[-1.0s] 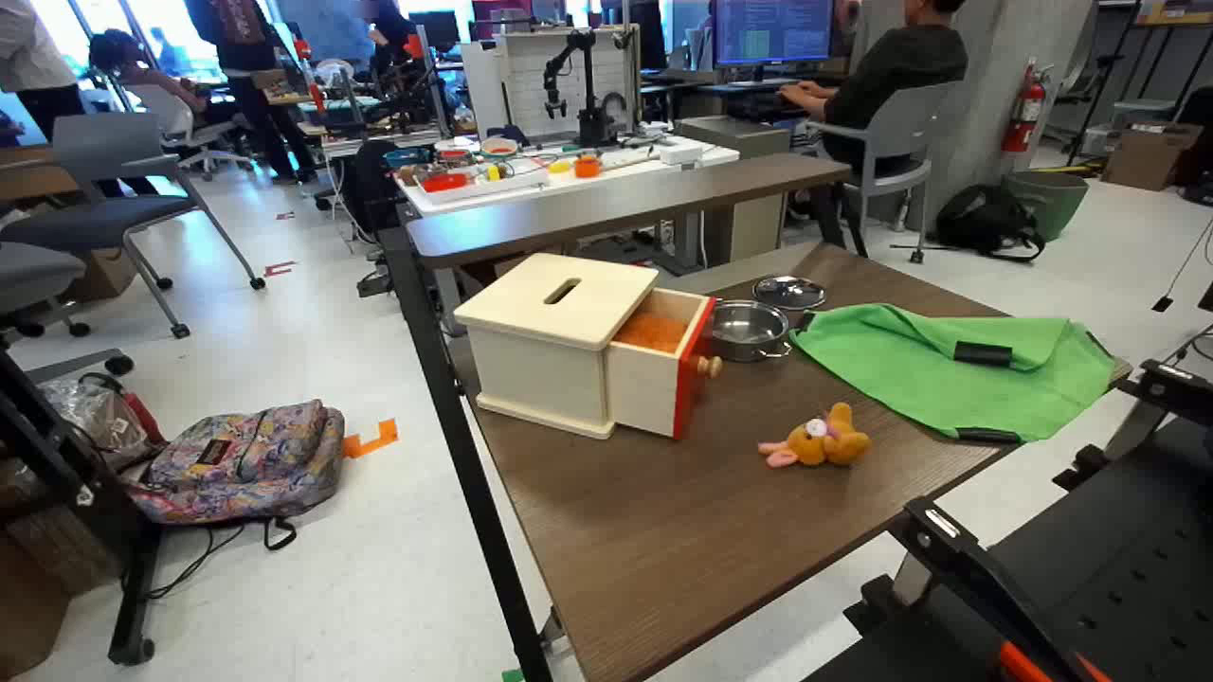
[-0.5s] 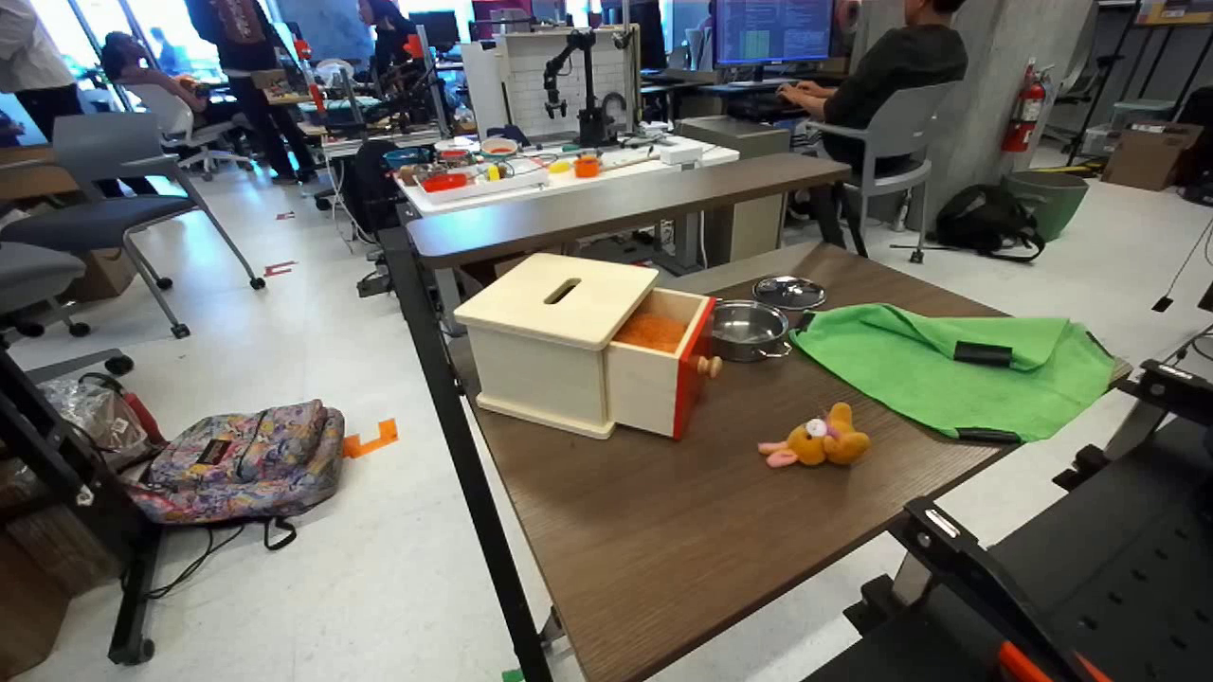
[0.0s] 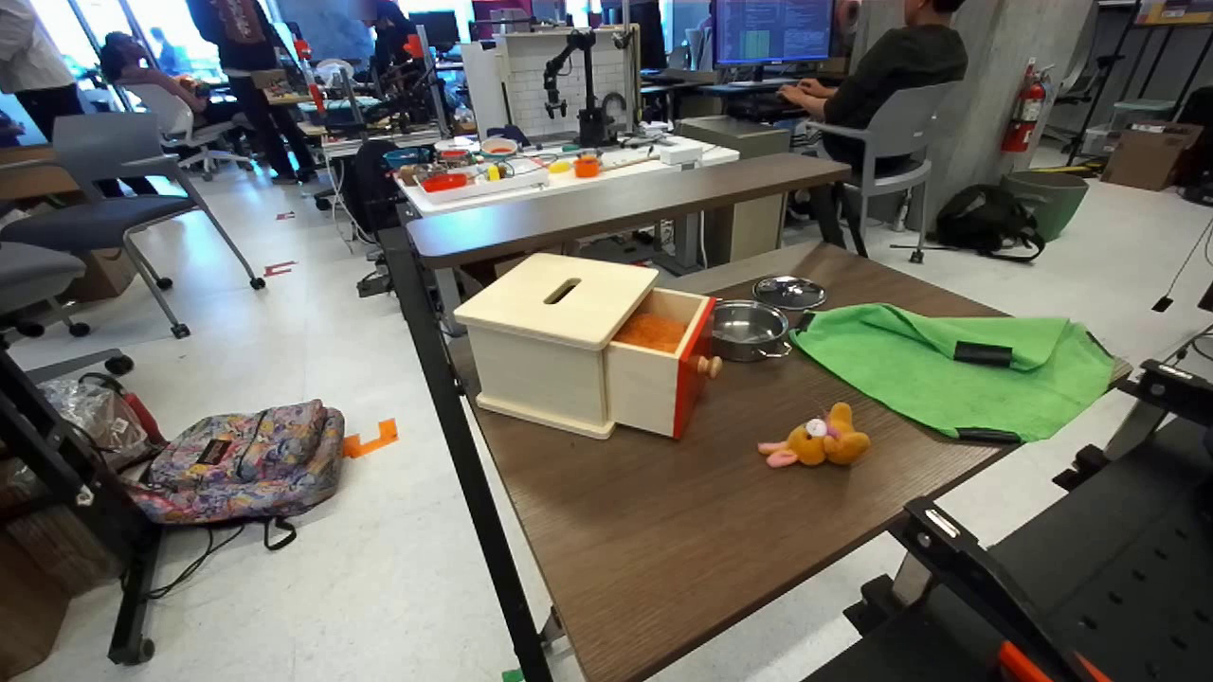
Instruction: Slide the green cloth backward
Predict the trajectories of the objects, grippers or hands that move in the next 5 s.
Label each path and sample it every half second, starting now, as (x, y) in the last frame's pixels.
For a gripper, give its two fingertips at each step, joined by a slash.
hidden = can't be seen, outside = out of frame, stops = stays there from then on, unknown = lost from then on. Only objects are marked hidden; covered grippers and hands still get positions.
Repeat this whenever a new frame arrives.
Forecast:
green cloth: (965, 368) (965, 368) (965, 368) (965, 368) (965, 368) (965, 368) (956, 357) (943, 342) (936, 324) (916, 311) (909, 308)
steel pot lid: (788, 292) (788, 292) (788, 292) (788, 292) (788, 292) (788, 292) (788, 291) (787, 290) (783, 286) (768, 280) (764, 278)
gripper: outside outside (1099, 77)/(1012, 82) (973, 220)/(895, 227) (956, 303)/(884, 311) (976, 345)/(904, 352) (971, 350)/(899, 356) (948, 330)/(877, 333) (942, 311)/(871, 311) (923, 300)/(855, 297) (914, 295)/(847, 292)

